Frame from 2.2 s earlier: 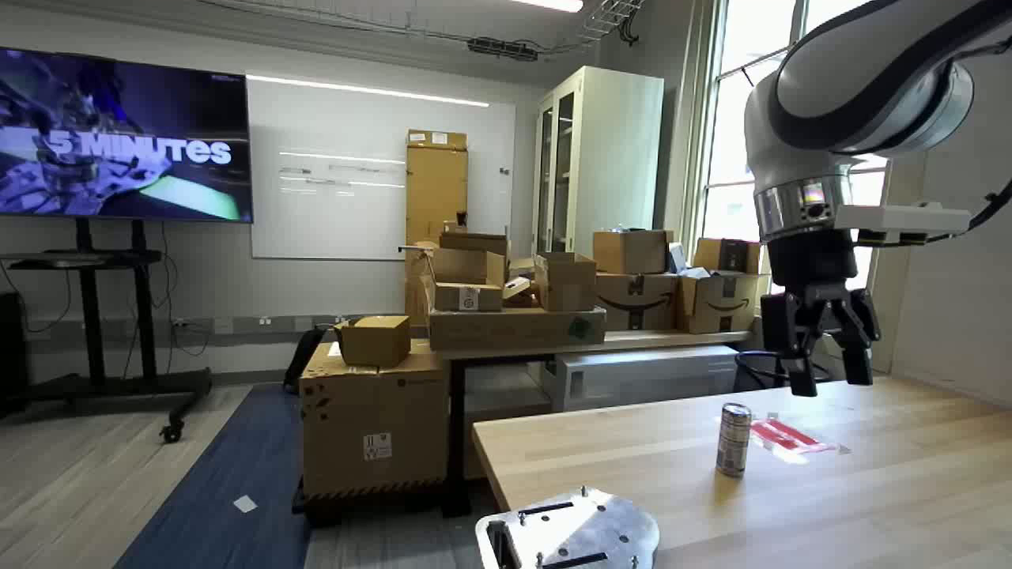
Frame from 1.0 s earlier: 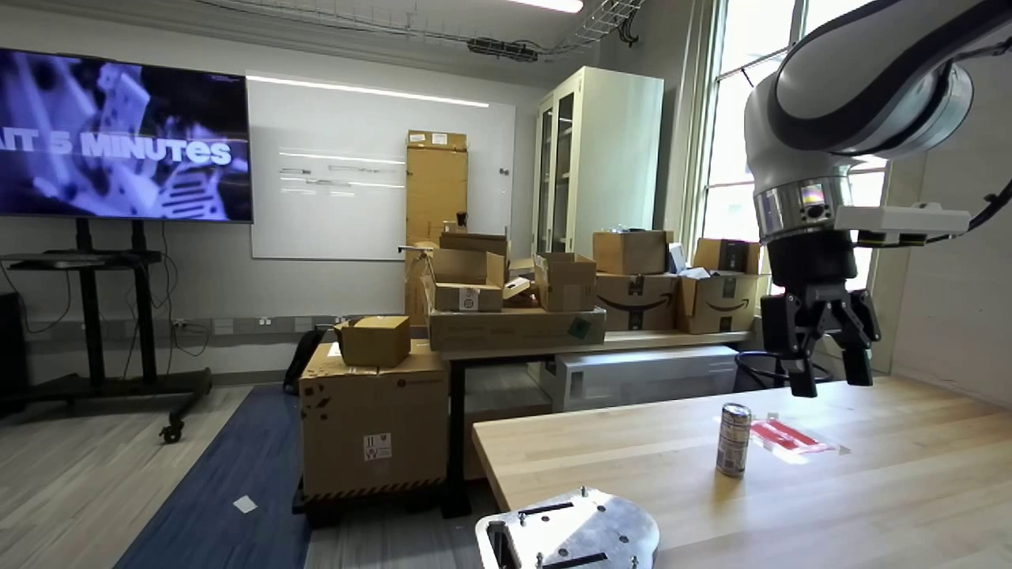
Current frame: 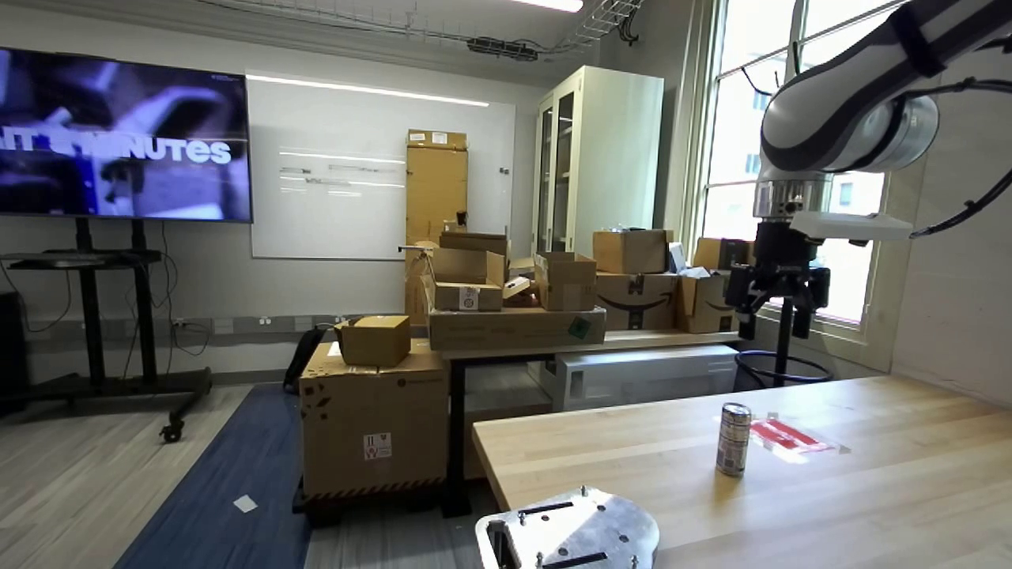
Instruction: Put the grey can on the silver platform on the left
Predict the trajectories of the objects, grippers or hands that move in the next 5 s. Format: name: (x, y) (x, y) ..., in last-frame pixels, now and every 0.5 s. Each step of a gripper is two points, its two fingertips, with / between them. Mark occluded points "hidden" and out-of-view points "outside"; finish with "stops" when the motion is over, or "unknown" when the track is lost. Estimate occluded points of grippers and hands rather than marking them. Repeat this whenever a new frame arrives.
grey can: (734, 439) (734, 439) (734, 439) (734, 439) (734, 439) (734, 439) (734, 439) (738, 441) (735, 436) (742, 404) (729, 396)
gripper: (796, 337)/(749, 340) (781, 342)/(736, 343) (771, 361)/(729, 363) (762, 383)/(721, 386) (759, 400)/(720, 404) (756, 412)/(719, 416) (757, 422)/(720, 425) (756, 432)/(732, 434) (750, 427)/(729, 430) (760, 392)/(740, 393) (744, 383)/(726, 385)

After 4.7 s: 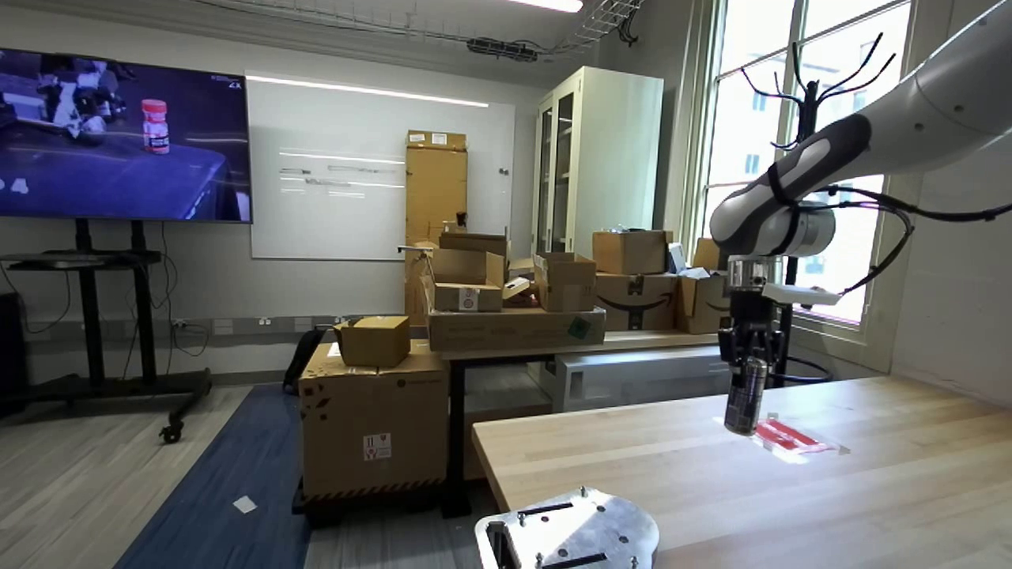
grey can: (745, 395) (721, 397) (691, 407) (670, 433) (652, 457) (623, 485) (594, 492) (585, 491) stops
gripper: (760, 386)/(741, 388) (735, 383)/(718, 387) (703, 390)/(689, 399) (679, 414)/(667, 426) (659, 435)/(649, 450) (632, 462)/(624, 479) (598, 470)/(589, 488) (594, 460)/(581, 484) (607, 452)/(591, 479) (609, 402)/(592, 426) (678, 343)/(654, 355)

